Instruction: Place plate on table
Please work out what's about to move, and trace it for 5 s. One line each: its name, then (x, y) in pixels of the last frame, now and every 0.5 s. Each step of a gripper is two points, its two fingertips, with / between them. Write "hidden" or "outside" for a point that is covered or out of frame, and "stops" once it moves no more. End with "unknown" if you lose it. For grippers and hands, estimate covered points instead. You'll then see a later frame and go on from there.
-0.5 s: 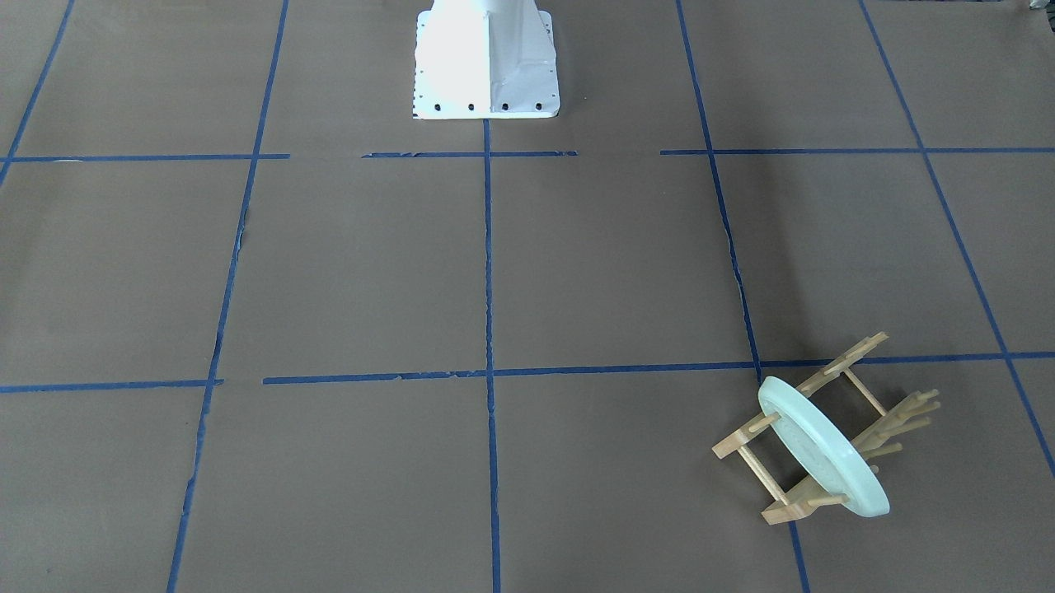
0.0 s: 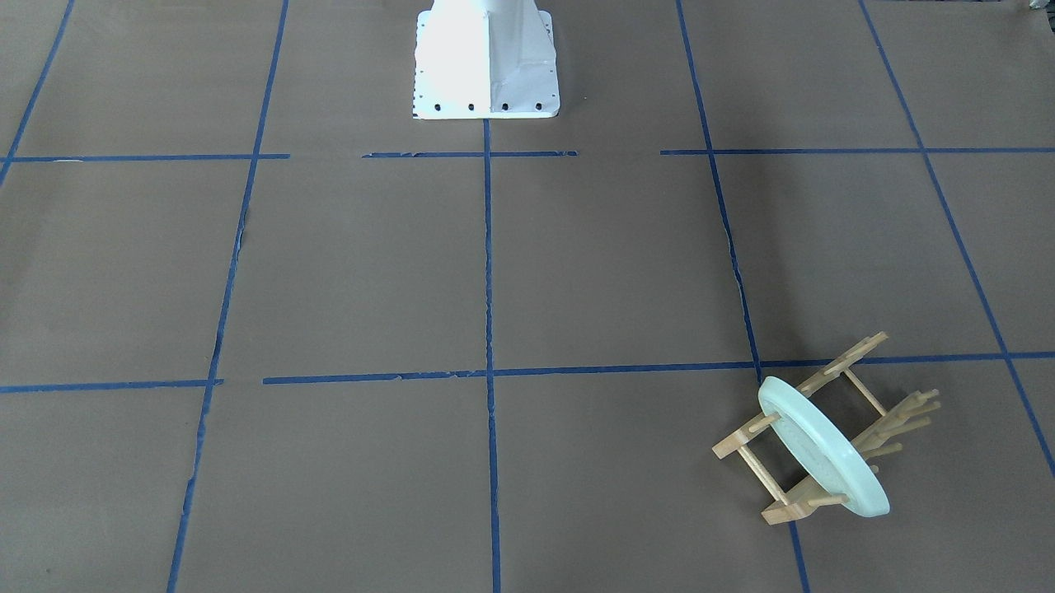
pale green plate: (823, 446) (823, 446) (823, 446) (823, 446) (823, 446) (823, 446) (823, 446) (823, 446) (833, 449) (853, 427) (869, 390)
robot's left gripper: outside outside outside outside (1049, 351)/(1046, 366) (958, 428)/(966, 454) (887, 453)/(888, 481) (859, 462)/(857, 482) (853, 472)/(853, 475) (880, 457)/(880, 457) (911, 416)/(911, 417)

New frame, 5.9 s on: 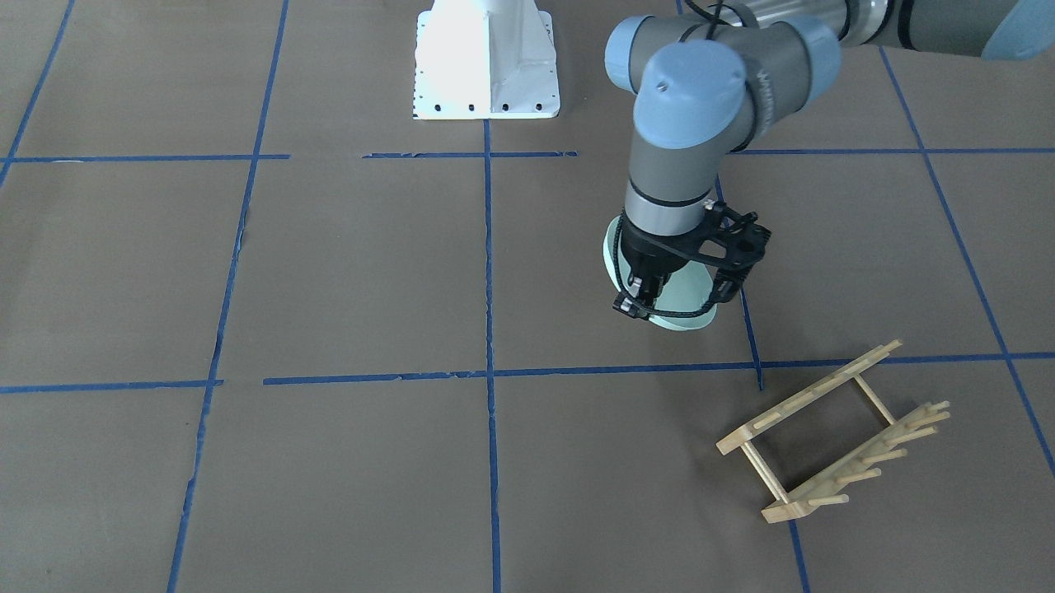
pale green plate: (663, 269) (647, 254) (631, 240) (624, 234) stops
robot's left gripper: (644, 313)/(643, 314) (609, 286)/(609, 287) (606, 270)/(597, 282) (641, 248)/(597, 290) (846, 258)/(774, 289) outside outside outside outside outside outside

